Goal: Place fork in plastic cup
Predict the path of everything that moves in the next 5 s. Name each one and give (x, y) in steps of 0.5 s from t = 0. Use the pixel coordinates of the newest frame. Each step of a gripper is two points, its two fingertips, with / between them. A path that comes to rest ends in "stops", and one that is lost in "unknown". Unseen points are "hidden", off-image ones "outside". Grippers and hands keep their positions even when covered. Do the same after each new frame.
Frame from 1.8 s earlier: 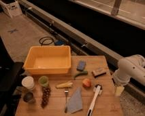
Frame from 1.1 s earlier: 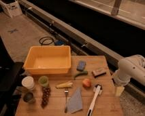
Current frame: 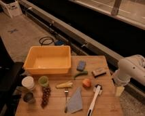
robot's right gripper: (116, 95)/(111, 78) (116, 95)/(111, 78) (110, 94)/(102, 78) (97, 94)/(86, 80) (98, 94)/(87, 80) (95, 90)/(83, 79) (82, 84)/(68, 76) (78, 83)/(64, 76) (75, 84)/(60, 78) (70, 88)/(54, 84) (69, 91)/(53, 88)

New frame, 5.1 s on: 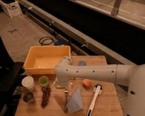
metal fork: (66, 100) (66, 100) (66, 100) (66, 100) (66, 100) (64, 99) (66, 93) (67, 82) (68, 75) (69, 69) (69, 67)
robot's right gripper: (69, 91)/(53, 88) (70, 94)/(54, 91) (71, 94)/(55, 91) (71, 94)/(57, 92) (65, 93)/(61, 92) (64, 92)/(63, 92) (67, 87)/(66, 87) (70, 78)/(69, 78) (71, 64)/(71, 64) (71, 62)/(70, 62) (72, 63)/(71, 62)

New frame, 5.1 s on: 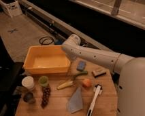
metal fork: (69, 67) (72, 66) (64, 62) (55, 62) (48, 65) (48, 66) (47, 68) (46, 69) (45, 71) (45, 72) (45, 73)
robot's right gripper: (72, 62)/(71, 62) (75, 59)/(74, 58) (67, 57)/(66, 56) (56, 57)/(56, 57) (50, 59)/(49, 59) (50, 59)/(49, 59) (48, 62)/(47, 62) (46, 64)/(46, 63) (45, 65)/(45, 65) (45, 67)/(44, 67) (48, 70)/(41, 67)

